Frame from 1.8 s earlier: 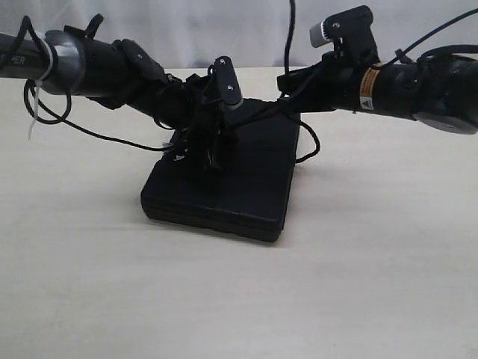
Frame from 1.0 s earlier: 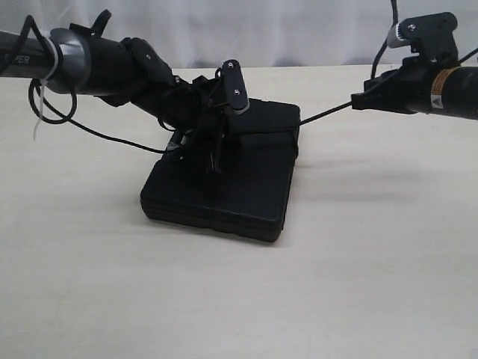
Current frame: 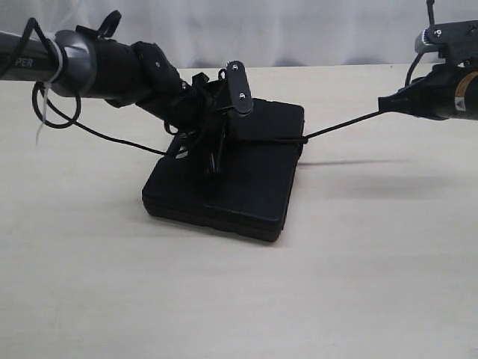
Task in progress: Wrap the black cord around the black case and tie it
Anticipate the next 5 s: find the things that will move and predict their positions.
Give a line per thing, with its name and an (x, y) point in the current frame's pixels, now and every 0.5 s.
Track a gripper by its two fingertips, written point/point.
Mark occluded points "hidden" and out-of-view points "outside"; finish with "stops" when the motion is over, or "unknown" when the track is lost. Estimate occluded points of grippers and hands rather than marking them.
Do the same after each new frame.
black plastic case: (229, 169) (222, 161) (223, 159) (223, 159) (225, 160) (249, 162) (325, 167) (242, 168) (223, 188) (230, 185) (230, 185)
black cord: (305, 138) (301, 132) (303, 139) (303, 141) (304, 141) (321, 139) (368, 130) (277, 125) (272, 147) (298, 144) (298, 145)
robot's left gripper: (231, 145)/(231, 146) (219, 126)/(220, 127) (206, 117)/(218, 137) (216, 104)/(228, 120) (237, 140)/(237, 140) (252, 125)/(252, 125) (296, 149)/(296, 149) (294, 130)/(294, 130) (294, 156)/(294, 156) (303, 175)/(303, 175) (297, 127)/(297, 127)
robot's right gripper: (405, 95)/(408, 94) (407, 101)/(410, 101) (406, 142)/(410, 142) (407, 140)/(411, 140) (408, 140)/(411, 139) (401, 114)/(405, 114) outside (311, 13)/(315, 12) (311, 46)/(315, 45) (373, 51)/(377, 50) (372, 53)/(376, 52)

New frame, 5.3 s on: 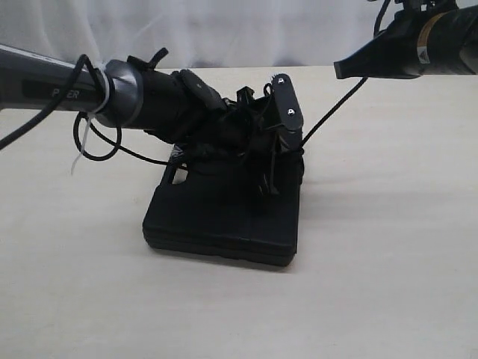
black cord: (299, 146) (304, 149) (306, 155) stops
robot's left gripper: (289, 154)/(289, 154) (290, 158)/(290, 158) (290, 157)/(290, 157) (290, 158)/(290, 158) (301, 130)/(301, 130) (184, 18)/(184, 18) outside outside outside outside outside
robot's right gripper: (372, 53)/(376, 52) (398, 72)/(402, 70) (417, 141)/(421, 139) (404, 167)/(431, 154) (391, 135)/(431, 125) (371, 76)/(374, 76) (455, 39)/(459, 38) outside outside outside outside

